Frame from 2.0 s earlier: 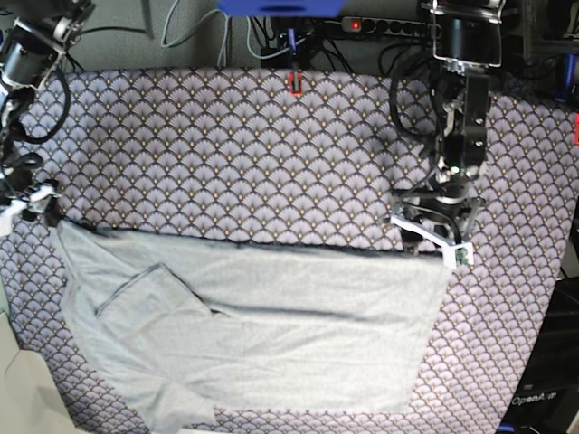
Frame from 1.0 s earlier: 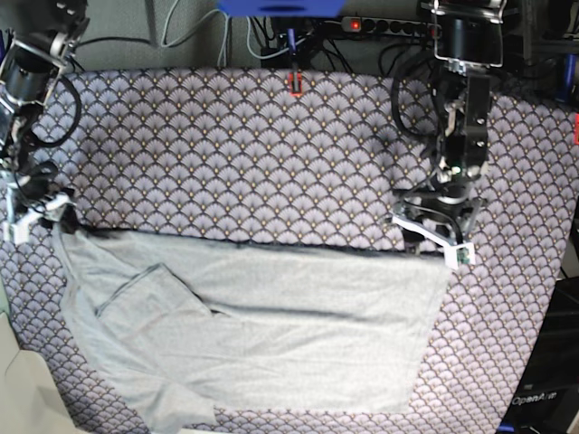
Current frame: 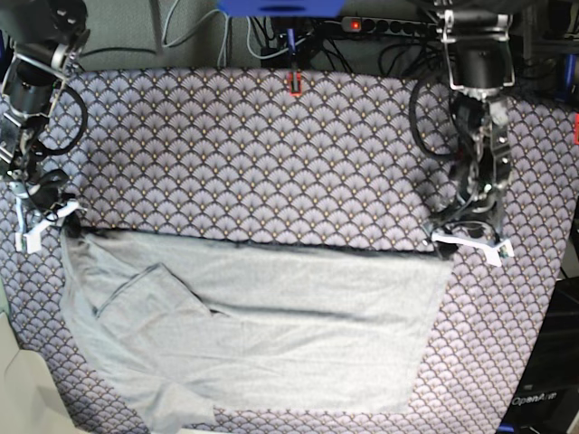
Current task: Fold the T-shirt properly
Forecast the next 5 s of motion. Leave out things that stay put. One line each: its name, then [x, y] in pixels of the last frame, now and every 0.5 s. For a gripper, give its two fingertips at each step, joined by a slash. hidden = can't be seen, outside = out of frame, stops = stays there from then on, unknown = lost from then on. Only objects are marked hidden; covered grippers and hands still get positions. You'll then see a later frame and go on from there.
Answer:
grey T-shirt: [249, 321] [249, 321] [248, 320] [246, 313] [244, 285] [242, 253] [246, 227] [248, 212] [250, 201] [251, 196] [250, 194]
robot's left gripper: [465, 242]/[438, 259] [441, 261]/[413, 277] [433, 266]/[431, 267] [436, 257]/[435, 257] [462, 240]/[461, 241] [466, 197]/[465, 198] [483, 155]/[482, 155] [482, 140]/[481, 140] [484, 125]/[483, 125] [478, 111]/[477, 111] [492, 114]/[478, 121]
robot's right gripper: [79, 234]/[76, 233] [80, 233]/[77, 233] [79, 233]/[76, 232] [75, 213]/[72, 213] [57, 187]/[54, 187] [48, 152]/[45, 153] [45, 122]/[42, 122] [47, 109]/[43, 109] [49, 97]/[46, 96] [49, 98]/[45, 97] [16, 97]/[9, 95]

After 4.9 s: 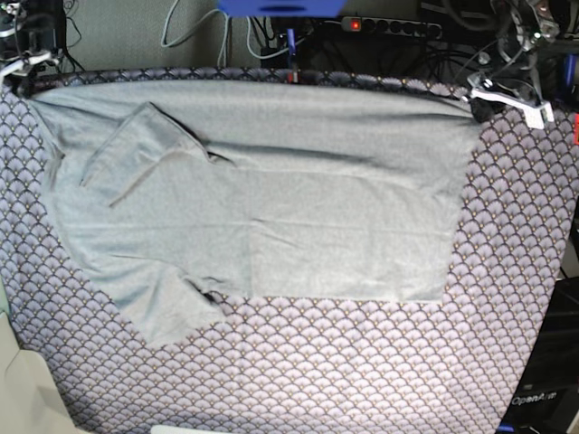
robot's left gripper: [490, 114]/[478, 121] [497, 116]/[482, 123] [539, 188]/[523, 195] [473, 295]/[452, 296] [445, 292]/[410, 291] [458, 289]/[422, 287] [454, 286]/[420, 286] [452, 292]/[420, 297] [446, 291]/[415, 296] [428, 294]/[427, 294] [445, 290]/[443, 290]
robot's right gripper: [26, 97]/[19, 95] [14, 98]/[7, 96] outside [61, 293]/[53, 293] [100, 291]/[78, 292] [106, 274]/[87, 275] [101, 275]/[99, 275] [99, 271]/[97, 271] [96, 271]/[94, 271] [94, 271]/[92, 271] [78, 262]/[76, 262]

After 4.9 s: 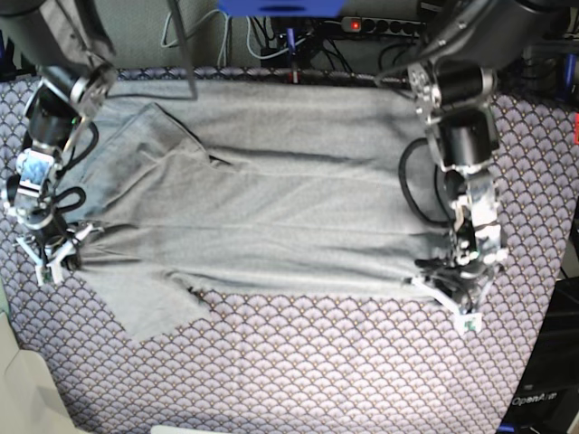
grey T-shirt: [249, 193] [253, 175] [253, 156] [249, 146] [250, 138] [251, 136] stops
robot's left gripper: [441, 298]/[439, 298] [451, 258]/[450, 258] [455, 219]/[454, 219] [452, 189]/[450, 189] [466, 175]/[464, 175] [464, 170]/[463, 170] [476, 147]/[474, 147] [475, 138]/[473, 138] stops
robot's right gripper: [80, 266]/[77, 266] [57, 247]/[55, 247] [55, 198]/[52, 198] [57, 143]/[55, 143] [47, 128]/[44, 128] [46, 116]/[43, 116] [49, 110]/[47, 110] [48, 110]/[47, 110] [53, 107]/[51, 107] [53, 107]/[51, 107] [47, 106]/[43, 106]

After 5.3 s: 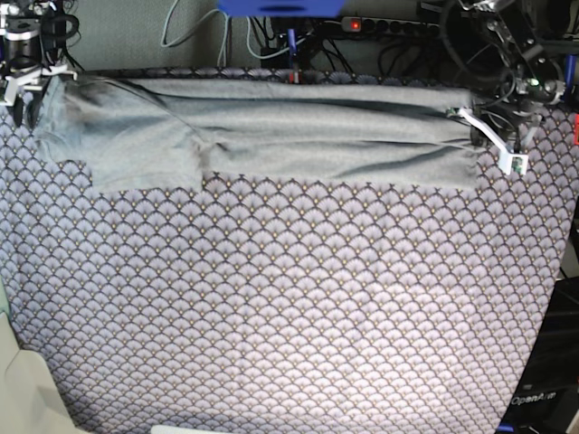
robot's left gripper: [472, 137]/[470, 137] [471, 137]/[470, 137] [467, 135]/[466, 134] [469, 131]/[468, 131] [477, 131]/[461, 128] [477, 131]/[461, 128] [479, 128]/[462, 126] stops
robot's right gripper: [33, 126]/[23, 125] [53, 101]/[42, 100] [64, 99]/[52, 98] [63, 106]/[52, 106] [79, 167]/[57, 166] [98, 186]/[76, 186] [116, 178]/[96, 180] [108, 179]/[107, 179] [105, 177]/[104, 177] [112, 138]/[110, 138] [109, 116]/[107, 116]

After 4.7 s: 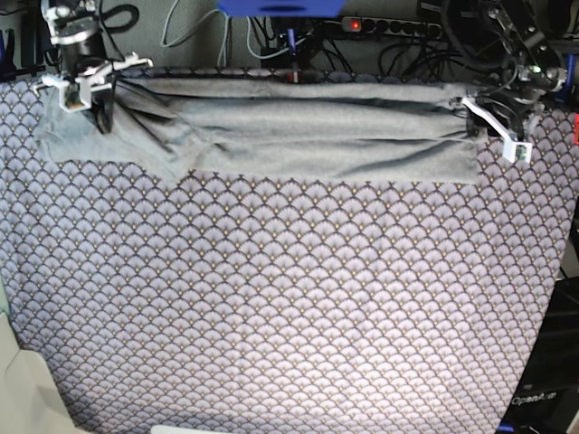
robot's left gripper: [480, 127]/[463, 125] [485, 126]/[468, 124] [492, 123]/[475, 121] [493, 123]/[476, 120] [493, 126]/[476, 124] [494, 131]/[477, 129] [492, 132]/[474, 130] [497, 134]/[465, 132] [482, 139]/[449, 139] [478, 131]/[443, 129] [488, 137]/[454, 133]
robot's right gripper: [110, 128]/[109, 128] [97, 113]/[95, 113] [81, 133]/[80, 133] [90, 135]/[88, 136] [56, 153]/[54, 153] [55, 135]/[44, 135] [61, 123]/[50, 122] [62, 124]/[52, 123] [62, 124]/[52, 123] [63, 124]/[53, 123] [69, 125]/[59, 125]

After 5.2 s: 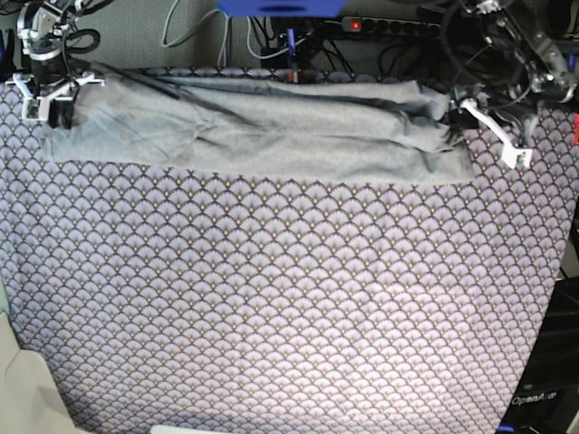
robot's left gripper: [483, 129]/[450, 128] [479, 140]/[448, 141] [496, 133]/[465, 135] [478, 141]/[446, 143] [458, 148]/[426, 149] [442, 158]/[428, 159] [435, 154]/[434, 154] [438, 171]/[436, 171] [428, 167]/[426, 166] [481, 147]/[479, 147] [481, 165]/[477, 165]

